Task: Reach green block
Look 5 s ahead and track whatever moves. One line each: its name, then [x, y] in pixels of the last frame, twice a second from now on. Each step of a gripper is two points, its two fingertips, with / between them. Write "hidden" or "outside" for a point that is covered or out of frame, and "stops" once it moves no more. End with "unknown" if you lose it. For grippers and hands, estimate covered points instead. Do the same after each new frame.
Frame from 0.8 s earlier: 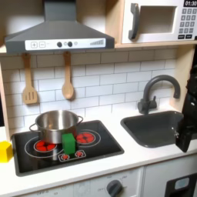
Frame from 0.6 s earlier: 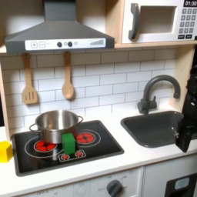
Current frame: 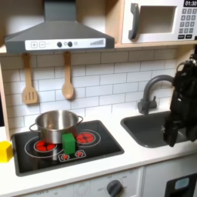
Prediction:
gripper: [169, 143]/[187, 138] [155, 139]/[173, 135] [142, 138]/[161, 134] [131, 139]/[150, 135] [120, 141]/[140, 136] [106, 142]/[126, 137] [95, 141]/[116, 137] [90, 139]/[110, 135] [83, 135]/[103, 130] [79, 131]/[97, 126] [72, 130]/[89, 125]

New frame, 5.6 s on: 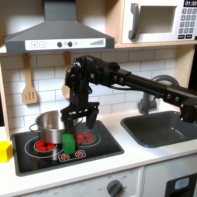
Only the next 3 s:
gripper: [69, 131]/[86, 126] [65, 131]/[82, 126] [63, 133]/[79, 128] [61, 136]/[77, 131] [61, 139]/[76, 134] [60, 145]/[75, 139] [59, 148]/[75, 143]

